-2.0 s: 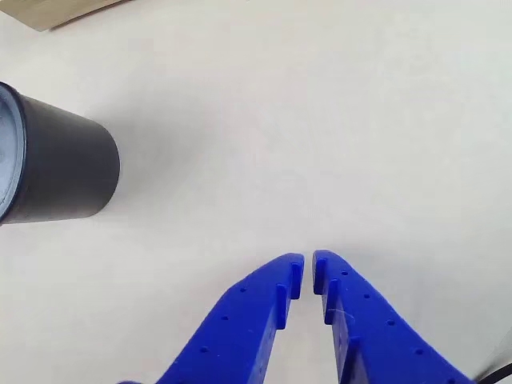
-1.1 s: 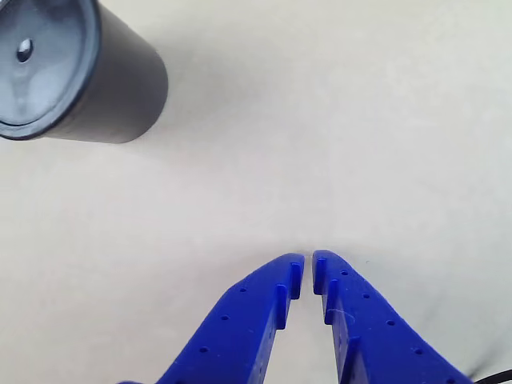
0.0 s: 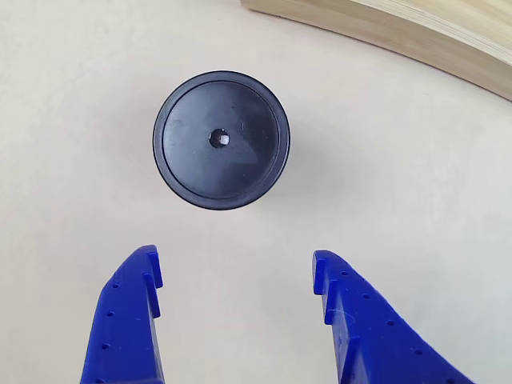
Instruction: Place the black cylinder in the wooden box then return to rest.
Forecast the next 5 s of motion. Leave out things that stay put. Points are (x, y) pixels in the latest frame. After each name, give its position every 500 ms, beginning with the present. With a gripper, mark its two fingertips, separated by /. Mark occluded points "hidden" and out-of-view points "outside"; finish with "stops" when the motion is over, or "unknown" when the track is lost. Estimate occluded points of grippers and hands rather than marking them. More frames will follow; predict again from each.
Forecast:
black cylinder: (222, 140) (202, 216) (217, 240) (235, 263) (237, 288) (237, 290) (237, 286) (241, 283) (247, 280) stops
blue gripper: (153, 247)/(316, 253) (129, 249)/(316, 253) (124, 250)/(316, 253) (124, 250)/(316, 253) (124, 250)/(316, 253) (132, 249)/(316, 253) (141, 248)/(316, 253) (154, 247)/(317, 253) (168, 247)/(318, 253) (174, 246)/(318, 253) (174, 246)/(318, 253)

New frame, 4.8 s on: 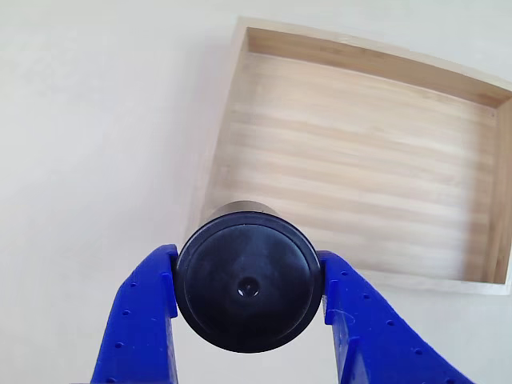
black cylinder: (249, 278) (249, 278) (249, 278) (245, 272) (236, 255) (228, 238) (241, 202) (269, 154) (277, 93) (256, 14) hidden
blue gripper: (174, 246)/(318, 253) (174, 246)/(318, 253) (174, 246)/(318, 253) (168, 247)/(318, 253) (153, 248)/(317, 253) (139, 248)/(316, 253) (169, 249)/(316, 253) (228, 251)/(316, 253) (274, 253)/(316, 253) (300, 256)/(316, 253) (300, 256)/(316, 253)

